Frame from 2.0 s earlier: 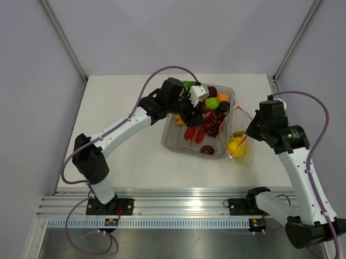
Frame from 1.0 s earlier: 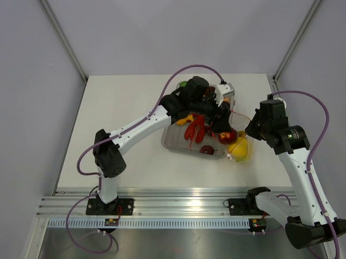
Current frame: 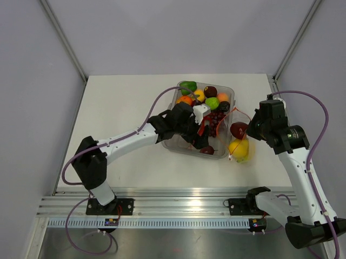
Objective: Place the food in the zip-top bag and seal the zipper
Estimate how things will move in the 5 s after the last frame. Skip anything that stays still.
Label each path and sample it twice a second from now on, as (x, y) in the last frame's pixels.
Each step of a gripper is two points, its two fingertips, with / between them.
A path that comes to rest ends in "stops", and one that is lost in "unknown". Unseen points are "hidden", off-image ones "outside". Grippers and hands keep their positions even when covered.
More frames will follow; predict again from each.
small maroon plum-like fruit: (207, 150) (207, 150) (206, 150) (201, 149) hidden (213, 126) (226, 141) stops
robot's left gripper: (195, 134)/(208, 145) (199, 144)/(210, 153) (204, 146)/(213, 154) (202, 149)/(208, 154) (200, 126)/(207, 132) (218, 116)/(224, 122) (231, 124)/(241, 133) (215, 119)/(228, 129) (181, 105)/(195, 106) (179, 111)/(190, 112) (179, 112)/(192, 114)

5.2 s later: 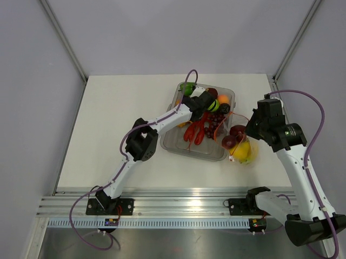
yellow-orange ginger root: (184, 117) hidden (185, 111) hidden hidden (200, 110) (221, 130) (234, 135) (238, 144) (238, 150) (238, 149)
yellow lemon: (240, 151) (240, 151) (239, 151) (239, 151) (239, 151) (239, 151) (238, 153) (236, 155) stops
yellow banana bunch: (248, 151) (248, 151) (249, 151) (249, 152) (249, 152) (249, 152) (248, 153) (245, 155) stops
robot's left gripper: (179, 113)/(191, 115) (177, 115)/(191, 119) (181, 116)/(188, 119) (187, 110)/(187, 110) (187, 107)/(187, 107) (195, 116)/(195, 116) (218, 130)/(218, 130) (228, 135)/(228, 135) (237, 139)/(237, 139) (226, 141)/(237, 144) (194, 115)/(202, 120)

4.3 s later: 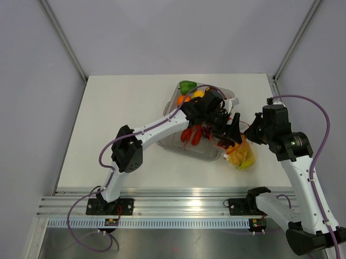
clear zip-top bag with orange zipper: (235, 143) (234, 142) (234, 142) (234, 141) (239, 125) (235, 136) (236, 139) (236, 140) (240, 140) (246, 141) (248, 138)
dark red apple: (234, 139) (235, 138) (235, 137) (235, 137) (241, 120) (237, 131) (238, 134) (239, 134) (242, 136) (249, 137) (251, 134)
small maroon plum-like fruit: (224, 144) (224, 143) (224, 143) (223, 142) (226, 123) (227, 134) (227, 134) (227, 135) (235, 140) (249, 146) (248, 145)
yellow-orange ginger root: (238, 151) (238, 150) (238, 149) (238, 148) (243, 132) (244, 147) (243, 146) (243, 146) (243, 149) (247, 151) (254, 151)
yellow lemon: (235, 156) (235, 156) (235, 155) (235, 155) (237, 139) (232, 147) (232, 150) (232, 150) (235, 152) (241, 154) (240, 149)
yellow banana bunch: (246, 158) (246, 157) (246, 157) (245, 156) (248, 144) (240, 151) (240, 155) (241, 155) (239, 156) (241, 156) (246, 154)
robot's left gripper: (230, 141)/(242, 143) (208, 130)/(214, 135) (189, 123)/(200, 127) (201, 114)/(212, 119) (204, 118)/(215, 123) (202, 122)/(211, 126) (197, 115)/(210, 116) (210, 134)/(216, 134) (237, 127)/(237, 127) (239, 143)/(239, 143) (240, 130)/(240, 130)
robot's right gripper: (246, 133)/(246, 133) (246, 132)/(246, 132) (247, 132)/(247, 132) (247, 130)/(247, 130) (258, 112)/(258, 112) (249, 131)/(249, 131) (250, 129)/(250, 129) (250, 130)/(250, 130) (258, 130)/(258, 130) (259, 139)/(259, 139) (261, 138)/(261, 138)

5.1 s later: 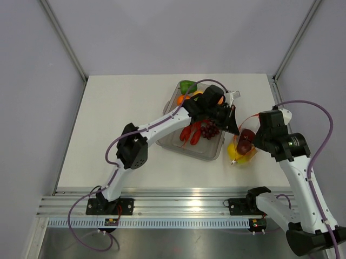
dark red apple: (247, 137) (247, 139) (246, 140) (246, 140) (245, 140) (244, 140) (242, 140) (239, 140) stops
small maroon plum-like fruit: (244, 147) (247, 152) (249, 155) (250, 154) stops
yellow-orange ginger root: (250, 152) (252, 151) (253, 150) (253, 148) (254, 145) (254, 144) (253, 143) (251, 142) stops
robot's left gripper: (239, 134)/(239, 134) (240, 130)/(240, 130) (236, 137)/(236, 137) (236, 136)/(236, 136) (233, 130)/(236, 132) (217, 109)/(225, 113) (196, 103)/(210, 104) (205, 113)/(217, 116) (201, 105)/(214, 106) stops
robot's right gripper: (258, 142)/(258, 142) (267, 133)/(267, 133) (258, 139)/(263, 141) (261, 139)/(261, 139) (262, 137)/(262, 137) (261, 137)/(261, 137) (262, 134)/(262, 134) stops

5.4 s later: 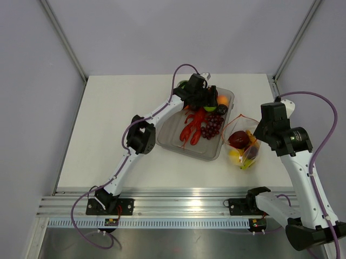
clear zip-top bag with orange zipper: (242, 141) (242, 141) (241, 140) (241, 141) (241, 144) (240, 145) (241, 145) (241, 145) (241, 145) (243, 145) (240, 152)
yellow-orange ginger root: (251, 141) (251, 141) (251, 140) (250, 141) (250, 144) (249, 145) (249, 145) (249, 144) (249, 144) (246, 143) (232, 147)
light green round fruit: (209, 105) (208, 107) (214, 107) (233, 124) (239, 136) (229, 148) (229, 148) (229, 148) (229, 148) (234, 146) (246, 141)
yellow banana bunch: (247, 159) (247, 158) (246, 158) (246, 158) (247, 160) (249, 161) (249, 161) (249, 161) (249, 161) (250, 160) (234, 164)
robot's left gripper: (204, 104)/(216, 105) (203, 106)/(212, 107) (206, 96)/(215, 98) (228, 124)/(236, 130) (233, 130)/(244, 137) (228, 132)/(231, 137) (216, 148)/(216, 157) (221, 144)/(220, 154) (226, 146)/(224, 154) (231, 146)/(231, 146) (246, 135)/(246, 135)
robot's right gripper: (260, 132)/(260, 132) (260, 132)/(260, 132) (256, 130)/(256, 130) (257, 130)/(257, 130) (259, 133)/(259, 133) (258, 134)/(258, 134) (257, 134)/(257, 134) (257, 134)/(257, 134) (257, 134)/(257, 134) (252, 135)/(258, 137) (250, 130)/(261, 133)

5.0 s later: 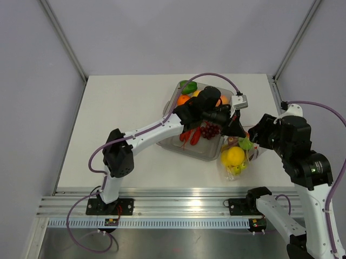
clear zip-top bag with orange zipper: (240, 152) (243, 145) (245, 142) (241, 145) (240, 144) (241, 144) (241, 143) (239, 149) (233, 151) (231, 153) (230, 153)
small maroon plum-like fruit: (253, 154) (232, 141) (231, 143) (231, 146) (231, 145) (231, 145) (230, 146) (227, 148) (221, 151) (219, 154) (218, 155)
yellow-orange ginger root: (232, 147) (229, 148) (231, 151) (229, 153) (229, 153) (230, 153) (231, 154) (229, 158) (225, 161) (224, 164) (224, 166)
light green round fruit: (246, 142) (247, 131) (238, 126) (236, 128) (234, 128) (233, 129) (232, 129) (229, 131) (220, 135) (216, 138) (214, 137)
yellow lemon: (235, 156) (244, 152) (247, 148) (244, 153) (243, 154) (243, 153) (243, 153) (239, 154) (235, 156) (234, 159) (234, 159)
yellow banana bunch: (234, 165) (243, 161) (246, 157) (243, 161) (243, 161) (245, 161) (246, 160) (242, 165) (239, 167) stops
robot's left gripper: (246, 135)/(246, 135) (247, 132)/(247, 132) (246, 132)/(246, 132) (239, 133)/(239, 133) (237, 133)/(237, 133) (236, 134)/(236, 134) (234, 133)/(234, 137) (232, 119)/(231, 128) (237, 123)/(233, 133) (243, 128)/(238, 137) (245, 135)/(242, 138)
robot's right gripper: (249, 130)/(260, 133) (254, 135)/(266, 139) (252, 136)/(263, 140) (245, 136)/(259, 137) (243, 134)/(257, 134) (245, 132)/(254, 132) (249, 131)/(249, 131) (245, 135)/(245, 135) (244, 137)/(244, 137) (242, 139)/(242, 139) (241, 139)/(241, 139)

